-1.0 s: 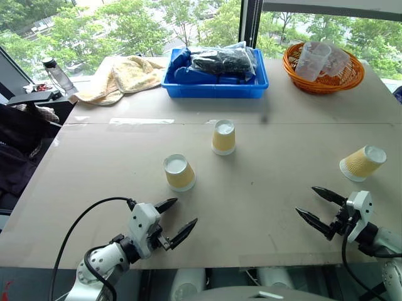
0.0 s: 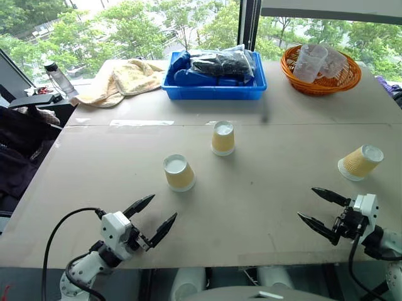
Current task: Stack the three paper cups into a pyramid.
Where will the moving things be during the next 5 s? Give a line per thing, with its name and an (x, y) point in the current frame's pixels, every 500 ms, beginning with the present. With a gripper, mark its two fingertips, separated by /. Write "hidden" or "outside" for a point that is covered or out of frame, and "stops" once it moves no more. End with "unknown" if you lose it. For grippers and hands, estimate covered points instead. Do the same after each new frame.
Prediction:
yellow paper cup: (180, 173) (180, 173) (182, 173) (213, 182) (246, 195) stops
yellow paper cup: (224, 138) (224, 138) (224, 138) (224, 138) (224, 138) (224, 138) (223, 138) (233, 142) (275, 165) (278, 183) (281, 201)
left gripper: (155, 194)/(177, 213) (165, 156)/(190, 172) (175, 160)/(192, 171) (209, 166)/(222, 184) (234, 169)/(242, 196) (195, 152)/(206, 181) (142, 135)/(162, 157) (162, 139)/(178, 164) (206, 147)/(208, 181) (213, 153)/(210, 188) (220, 159)/(212, 195)
right gripper: (312, 188)/(297, 213) (302, 181)/(293, 212) (298, 173)/(289, 208) (301, 174)/(292, 207) (298, 163)/(285, 193) (271, 137)/(254, 159) (226, 117)/(211, 134) (236, 124)/(222, 140) (281, 145)/(266, 164) (286, 160)/(271, 182) (291, 175)/(276, 201)

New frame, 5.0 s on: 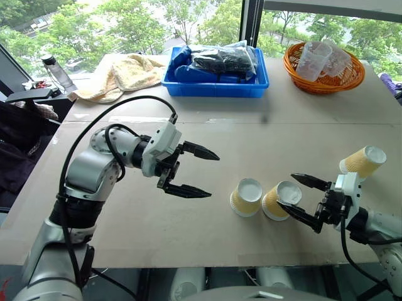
yellow paper cup: (362, 164) (362, 164) (362, 164) (359, 162) (356, 160) (313, 156) (282, 177) (284, 183) stops
left gripper: (220, 159)/(212, 195) (228, 136)/(222, 169) (237, 128)/(236, 159) (233, 126)/(234, 156) (230, 126)/(232, 155) (214, 136)/(209, 170) (209, 151)/(198, 189) (210, 155)/(198, 194) (211, 155)/(200, 193) (204, 157)/(199, 191) (190, 163)/(201, 185)
right gripper: (291, 175)/(276, 201) (358, 143)/(331, 159) (390, 144)/(354, 148) (380, 145)/(350, 148) (373, 145)/(350, 147) (322, 134)/(307, 150) (281, 151)/(274, 177) (281, 158)/(275, 185) (284, 156)/(278, 193) (306, 161)/(300, 196) (347, 182)/(332, 201)

